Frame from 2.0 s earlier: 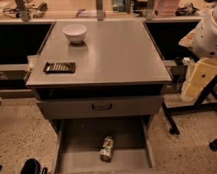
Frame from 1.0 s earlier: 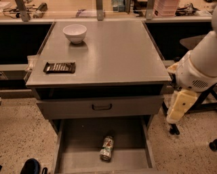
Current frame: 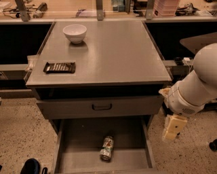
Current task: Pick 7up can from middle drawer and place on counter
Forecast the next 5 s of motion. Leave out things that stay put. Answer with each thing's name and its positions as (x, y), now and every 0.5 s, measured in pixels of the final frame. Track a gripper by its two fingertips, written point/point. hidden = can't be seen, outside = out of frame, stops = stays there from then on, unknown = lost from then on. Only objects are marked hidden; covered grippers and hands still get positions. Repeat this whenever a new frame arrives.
robot gripper: (159, 91)/(164, 140) (149, 106)/(152, 152) (138, 120)/(140, 164) (131, 130)/(131, 172) (129, 128)/(130, 171) (121, 128)/(121, 168) (114, 125)/(109, 163) (108, 126)/(103, 161) (106, 128)/(102, 162) (106, 131)/(102, 164) (108, 131)/(104, 162)

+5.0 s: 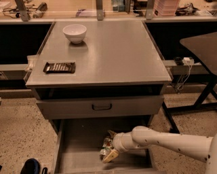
7up can: (107, 148) (107, 148) (107, 147) (108, 146) (107, 145) (107, 145) (108, 141) (113, 131) (118, 108) (125, 86) (122, 62)
robot gripper: (108, 131)/(104, 162) (107, 133)/(103, 160) (108, 133)/(104, 160) (109, 132)/(105, 160) (107, 131)/(105, 161) (106, 130)/(106, 162) (107, 125)/(108, 161) (109, 110)/(113, 154) (112, 85)/(118, 134) (119, 65)/(125, 108) (120, 43)/(121, 79)

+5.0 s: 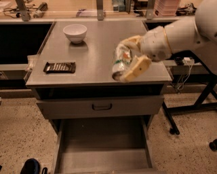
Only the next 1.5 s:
7up can: (122, 62) (115, 45) (116, 42) (119, 45)
robot gripper: (120, 43)/(121, 79) (118, 27)/(111, 60) (122, 27)/(109, 54) (126, 31)/(111, 54)

